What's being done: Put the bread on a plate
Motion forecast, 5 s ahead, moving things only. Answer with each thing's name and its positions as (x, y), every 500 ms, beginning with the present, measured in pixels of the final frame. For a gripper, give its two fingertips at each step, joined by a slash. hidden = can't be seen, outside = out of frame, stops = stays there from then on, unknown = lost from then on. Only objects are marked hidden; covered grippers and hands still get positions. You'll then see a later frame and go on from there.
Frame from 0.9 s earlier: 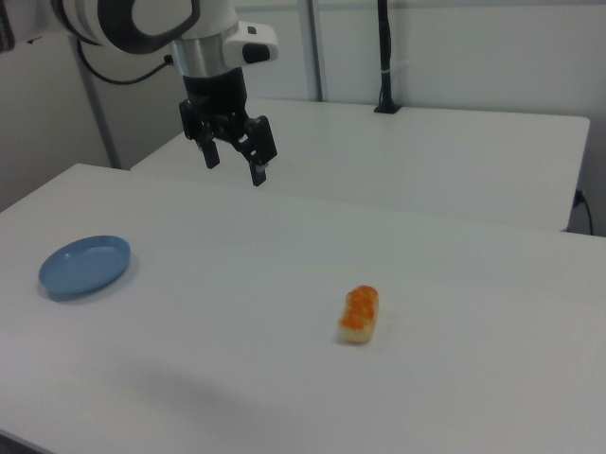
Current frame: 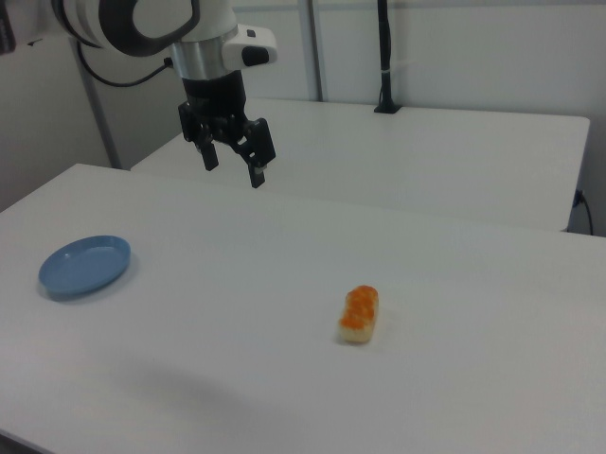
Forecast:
orange-topped bread roll: (359, 314) (359, 314) (359, 314) (359, 314) (359, 314) (359, 314) (359, 314) (358, 311) (355, 304) (293, 284) (210, 259)
gripper: (257, 184)/(214, 169) (257, 185)/(214, 169) (257, 185)/(214, 170) (265, 186)/(223, 171) (317, 191)/(272, 183) (352, 251)/(305, 247) (362, 289)/(317, 278) (384, 322)/(341, 311) (373, 324)/(354, 319) (301, 252)/(285, 246) (173, 203)/(160, 197)

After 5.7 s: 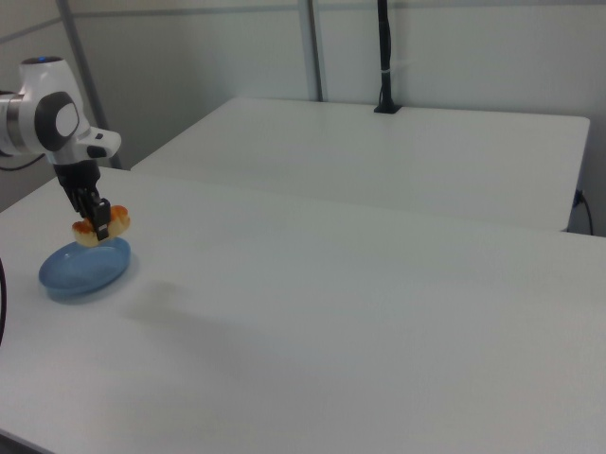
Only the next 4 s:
orange-topped bread roll: (101, 226) (94, 239) (87, 251) (83, 258) stops
gripper: (102, 238)/(94, 233) (80, 257)/(73, 252) (86, 266)/(79, 261) (86, 267)/(75, 261) (91, 258)/(72, 247) (117, 192)/(93, 183) (160, 142)/(124, 128) (236, 173)/(195, 160) (252, 189)/(211, 177)

